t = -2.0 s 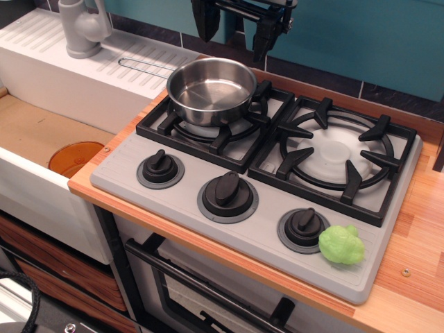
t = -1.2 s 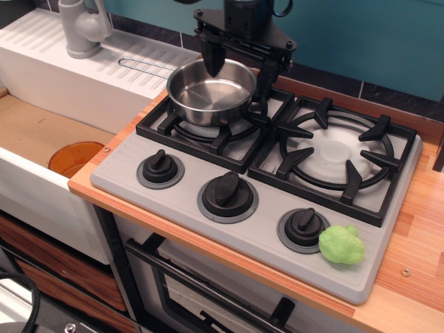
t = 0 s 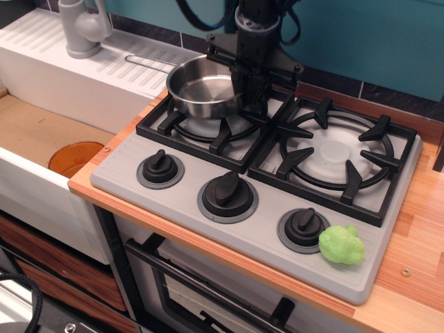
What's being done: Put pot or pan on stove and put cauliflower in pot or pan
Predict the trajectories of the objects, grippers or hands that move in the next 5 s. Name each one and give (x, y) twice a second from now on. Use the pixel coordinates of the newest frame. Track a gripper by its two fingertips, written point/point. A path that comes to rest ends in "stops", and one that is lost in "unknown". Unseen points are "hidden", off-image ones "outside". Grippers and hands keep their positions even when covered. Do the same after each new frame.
silver pot with wire handle: (209, 86) (217, 80) (251, 82) (286, 89) (328, 114) (334, 118) (333, 129) stops
black robot gripper: (240, 103)/(250, 106) (249, 92)/(259, 96) (288, 94)/(298, 99) (328, 102)/(338, 107) (370, 131)/(382, 137) (370, 132)/(386, 138) (347, 121)/(388, 138) (315, 95)/(378, 124) (308, 103)/(370, 132) (307, 141)/(372, 169) (307, 179)/(374, 207)

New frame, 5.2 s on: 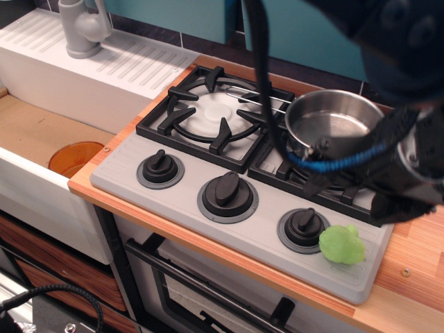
green toy cauliflower: (342, 244) (342, 244) (342, 244) (350, 243) (358, 246) (364, 241) (359, 181) (343, 125) (341, 118) (335, 120) (330, 126)
black robot gripper: (307, 194)/(375, 222) (311, 214)/(379, 242) (316, 234)/(384, 262) (322, 238)/(382, 265) (331, 243)/(381, 268) (336, 238)/(380, 260) (323, 179)/(375, 205) (310, 125)/(360, 148) (297, 108)/(351, 126) (294, 117)/(354, 141) (273, 94)/(336, 118)

